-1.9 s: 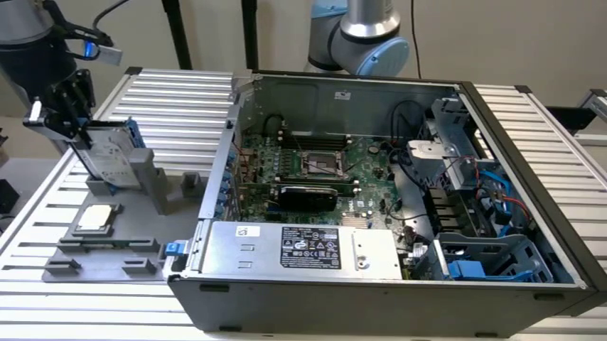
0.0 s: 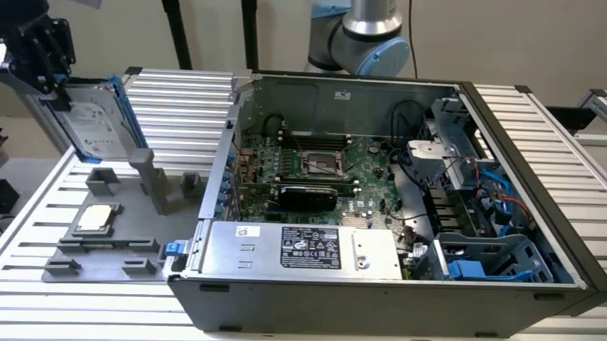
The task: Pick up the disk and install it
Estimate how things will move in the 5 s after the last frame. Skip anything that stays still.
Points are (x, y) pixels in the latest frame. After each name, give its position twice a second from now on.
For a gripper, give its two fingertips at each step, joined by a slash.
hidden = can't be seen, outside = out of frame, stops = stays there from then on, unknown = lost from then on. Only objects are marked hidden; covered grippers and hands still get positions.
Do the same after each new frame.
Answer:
hard disk in blue caddy: (99, 120) (94, 109) (95, 100) (101, 92) (110, 83) (122, 80) (134, 77) (144, 73) (156, 70) (168, 71) (183, 74)
gripper: (70, 107)/(70, 107) (67, 94)/(67, 94) (68, 83)/(68, 83) (76, 73)/(76, 73) (88, 67)/(88, 67) (105, 65)/(105, 65) (119, 60)/(119, 60) (132, 54)/(132, 54) (146, 54)/(146, 54) (161, 55)/(161, 55) (179, 59)/(179, 59)

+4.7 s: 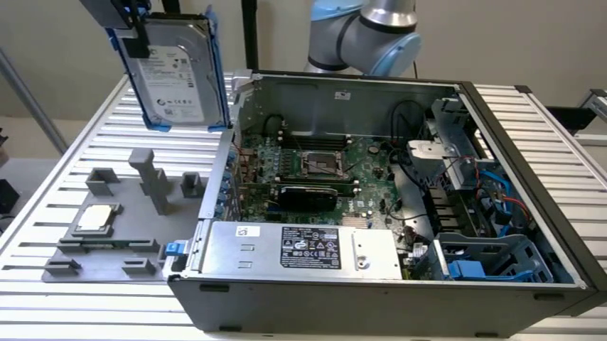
hard disk in blue caddy: (174, 72) (189, 76) (206, 79) (224, 84) (243, 88) (262, 91) (282, 95) (303, 99) (324, 103) (346, 109) (364, 115)
gripper: (168, 57)/(168, 57) (186, 61)/(186, 61) (206, 65)/(206, 65) (227, 69)/(227, 69) (249, 74)/(249, 74) (270, 79)/(270, 79) (292, 83)/(292, 83) (313, 88)/(313, 88) (334, 93)/(334, 93) (355, 98)/(355, 98) (374, 104)/(374, 104)

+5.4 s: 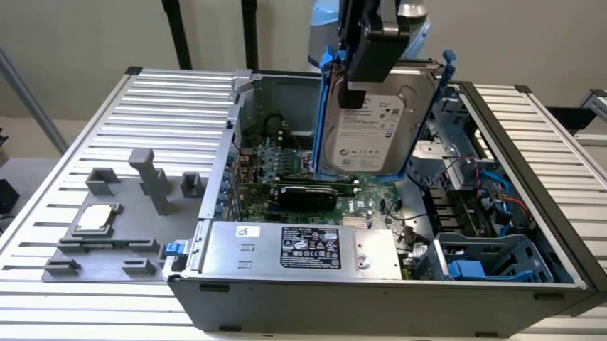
hard disk in blue caddy: (377, 119) (400, 128) (422, 138) (439, 144) (461, 152) (481, 159) (498, 167) (509, 174) (520, 181) (532, 188) (541, 193)
gripper: (387, 111)/(387, 111) (404, 120)/(404, 120) (433, 132)/(433, 132) (455, 140)/(455, 140) (476, 148)/(476, 148) (498, 156)/(498, 156) (517, 164)/(517, 164) (538, 172)/(538, 172) (552, 181)/(552, 181) (562, 188)/(562, 188) (563, 188)/(563, 188)

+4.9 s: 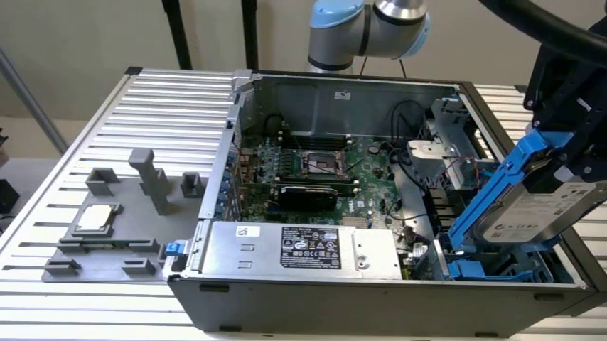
hard disk in blue caddy: (541, 193) (541, 193) (541, 193) (540, 193) (539, 194) (538, 196) (535, 198) (534, 201) (532, 202) (530, 204) (528, 206)
gripper: (563, 188)/(563, 188) (563, 188)/(563, 188) (563, 188)/(563, 188) (563, 188)/(563, 188) (562, 189)/(562, 189) (558, 192)/(558, 192) (555, 195)/(555, 195) (554, 197)/(554, 197) (552, 199)/(552, 199) stops

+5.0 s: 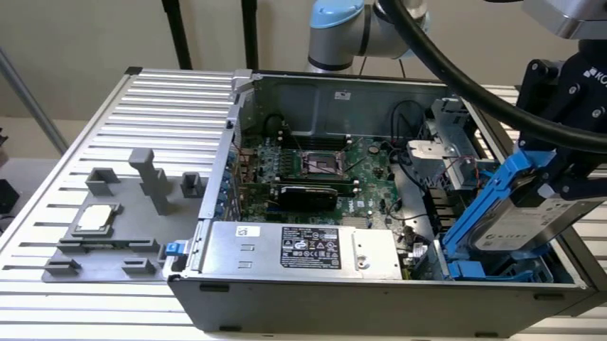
hard disk in blue caddy: (528, 206) (526, 207) (524, 209) (521, 212) (518, 214) (516, 216) (513, 219) (511, 221) (509, 223) (507, 226) (504, 229)
gripper: (549, 200)/(549, 200) (547, 202)/(547, 202) (544, 204)/(544, 204) (541, 206)/(541, 206) (538, 208)/(538, 208) (535, 210)/(535, 210) (531, 211)/(531, 211) (527, 212)/(527, 212) (523, 214)/(523, 214) (519, 217)/(519, 217) (515, 220)/(515, 220)

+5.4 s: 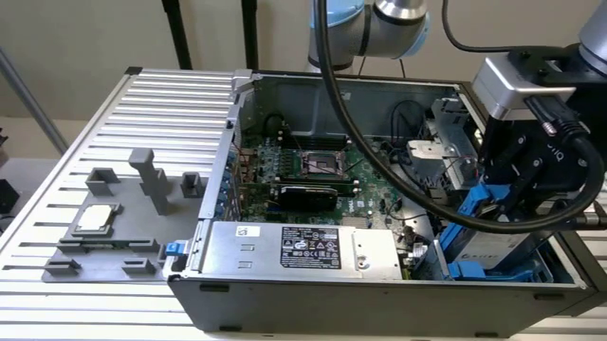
hard disk in blue caddy: (503, 231) (500, 235) (497, 238) (495, 241) (493, 244) (491, 247) (489, 249) (487, 252) (485, 256) (483, 259) (482, 262)
gripper: (512, 223)/(512, 223) (509, 226)/(509, 226) (504, 230)/(504, 230) (500, 233)/(500, 233) (496, 237)/(496, 237) (493, 240)/(493, 240) (490, 243)/(490, 243) (488, 245)/(488, 245) (488, 245)/(488, 245) (478, 209)/(514, 274) (480, 206)/(517, 272)

